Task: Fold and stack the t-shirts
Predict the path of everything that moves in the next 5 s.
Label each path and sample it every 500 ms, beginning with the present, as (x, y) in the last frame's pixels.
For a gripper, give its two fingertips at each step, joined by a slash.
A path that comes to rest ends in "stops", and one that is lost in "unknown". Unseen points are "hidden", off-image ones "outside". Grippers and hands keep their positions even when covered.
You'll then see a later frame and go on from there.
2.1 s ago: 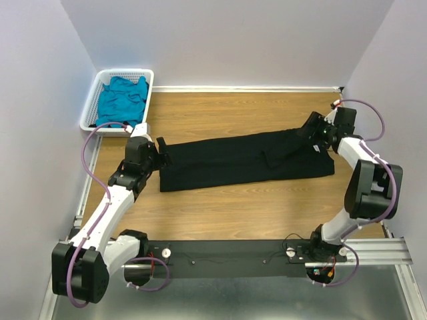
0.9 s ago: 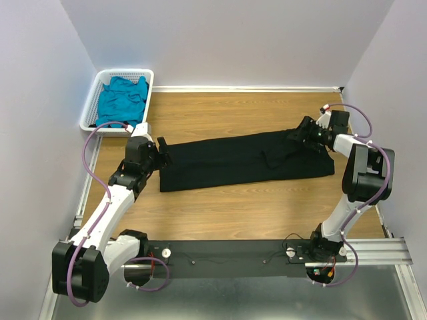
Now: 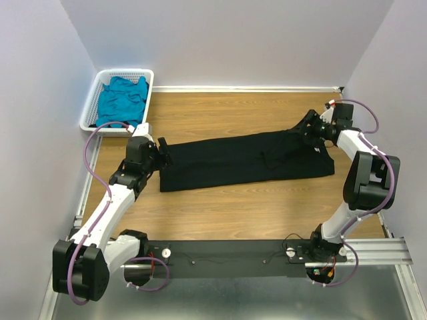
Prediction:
black t-shirt: (250, 159) (250, 159) (250, 159) (250, 159) (250, 159) (250, 159) (250, 159) (250, 159) (248, 157) (243, 158) (241, 158)
robot's left gripper: (154, 158)/(172, 154) (154, 158)/(172, 154) (154, 158)/(172, 154) (154, 158)/(172, 155) (156, 158)/(173, 155) (156, 158)/(174, 155) (222, 148)/(238, 149) (277, 149)/(283, 150) (262, 156)/(263, 156) (247, 147)/(262, 147) (191, 136)/(208, 136)
robot's right gripper: (289, 132)/(300, 140) (297, 136)/(309, 144) (298, 151)/(307, 156) (294, 147)/(301, 151) (297, 148)/(300, 150) (306, 151)/(312, 155) (302, 142)/(311, 149) (292, 134)/(296, 141) (290, 140)/(293, 147) (294, 135)/(300, 141) (279, 154)/(288, 161)

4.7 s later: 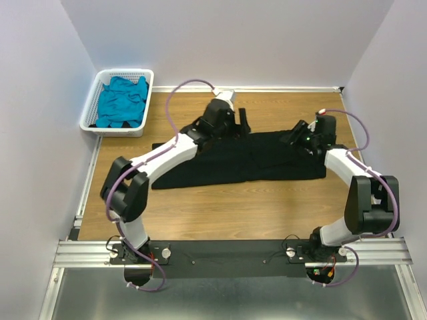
black t-shirt: (242, 159) (240, 158) (238, 147) (246, 160) (248, 162) (248, 162) (242, 162) (235, 162) (235, 162) (238, 164) (245, 169)
robot's left gripper: (230, 129)/(248, 130) (186, 148)/(201, 149) (189, 156)/(203, 156) (216, 190)/(229, 193) (210, 181)/(228, 184) (176, 152)/(193, 152) (171, 154)/(189, 154) (176, 160)/(193, 160) (188, 185)/(203, 185) (192, 186)/(207, 186) (194, 183)/(210, 182)
robot's right gripper: (282, 140)/(290, 146) (279, 154)/(288, 161) (281, 129)/(290, 135) (276, 117)/(285, 120) (279, 114)/(289, 118) (271, 118)/(278, 122) (255, 113)/(262, 115) (237, 118)/(249, 119) (233, 174)/(242, 172) (250, 199)/(258, 198) (252, 194)/(262, 192)

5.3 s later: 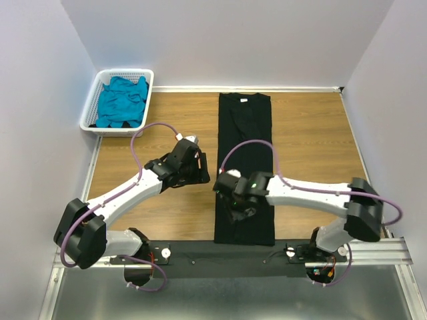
black t-shirt: (245, 169) (245, 169) (245, 169) (245, 169) (244, 172) (244, 173) (244, 169) (245, 160) (245, 152) stops
robot's left gripper: (194, 179)/(209, 178) (189, 179)/(205, 178) (188, 180)/(203, 179) (188, 180)/(203, 179) (188, 180)/(203, 179) (193, 176)/(208, 175) (223, 144)/(233, 143) (226, 138)/(233, 137) (217, 128)/(229, 126) (223, 167)/(240, 168) (219, 202)/(235, 204)
robot's right gripper: (232, 221)/(240, 217) (232, 236)/(240, 233) (236, 236)/(238, 235) (238, 236)/(238, 236) (237, 244)/(242, 241) (245, 194)/(253, 193) (263, 157)/(269, 159) (259, 142)/(264, 143) (257, 133)/(265, 135) (275, 174)/(288, 177) (273, 208)/(286, 210)

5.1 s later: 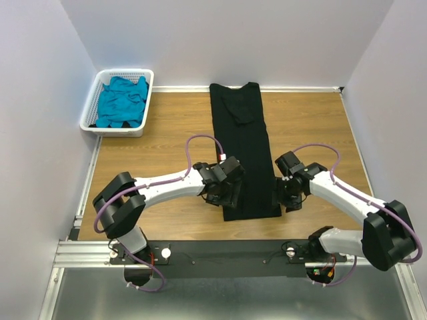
black t-shirt: (245, 153) (245, 153) (245, 153) (245, 153) (245, 155) (243, 153) (241, 139) (240, 132) stops
robot's left gripper: (220, 204)/(235, 207) (222, 213)/(232, 215) (224, 216)/(230, 217) (228, 217)/(228, 217) (225, 219)/(225, 219) (220, 217)/(220, 217) (216, 171)/(216, 171) (215, 143)/(215, 143) (212, 139)/(212, 139) (212, 141)/(212, 141) (198, 135)/(215, 134)
robot's right gripper: (272, 208)/(285, 210) (272, 210)/(283, 212) (272, 211)/(282, 212) (280, 213)/(280, 213) (282, 216)/(282, 216) (278, 212)/(278, 212) (271, 172)/(271, 172) (269, 151)/(269, 151) (265, 143)/(265, 143) (265, 143)/(265, 143) (260, 138)/(274, 138)

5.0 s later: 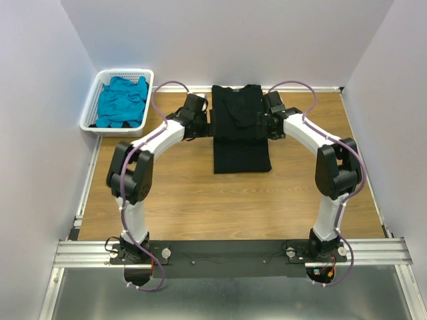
robot's left gripper: (198, 135)/(215, 134) (177, 150)/(195, 148) (213, 150)/(219, 150) (222, 161)/(222, 161) (214, 169)/(216, 169) (222, 130)/(226, 129) (215, 138)/(218, 137) (216, 139)/(218, 138) (216, 142)/(219, 141) (214, 143)/(220, 142) (202, 173)/(210, 171)
robot's right gripper: (260, 138)/(274, 138) (241, 141)/(258, 132) (258, 138)/(269, 138) (259, 162)/(259, 162) (265, 169)/(265, 169) (259, 132)/(259, 133) (262, 140)/(262, 140) (252, 148)/(252, 148) (264, 155)/(264, 155) (259, 167)/(260, 167) (262, 180)/(262, 180)

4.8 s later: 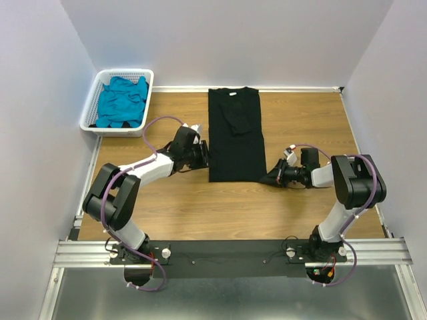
robot's left gripper: (209, 165)/(215, 164) (199, 175)/(214, 172) (204, 176)/(219, 175) (206, 182)/(219, 180) (212, 188)/(222, 180) (216, 187)/(223, 176) (217, 184)/(221, 174) (217, 182)/(220, 172) (216, 178)/(216, 177) stops
robot's right gripper: (260, 180)/(260, 180) (266, 175)/(268, 177) (276, 164)/(293, 170) (271, 171)/(288, 174) (266, 172)/(283, 175) (265, 174)/(281, 177) (264, 175)/(281, 178) (265, 176)/(281, 180) (264, 177)/(280, 182) (264, 176)/(274, 190) (260, 172)/(265, 188)

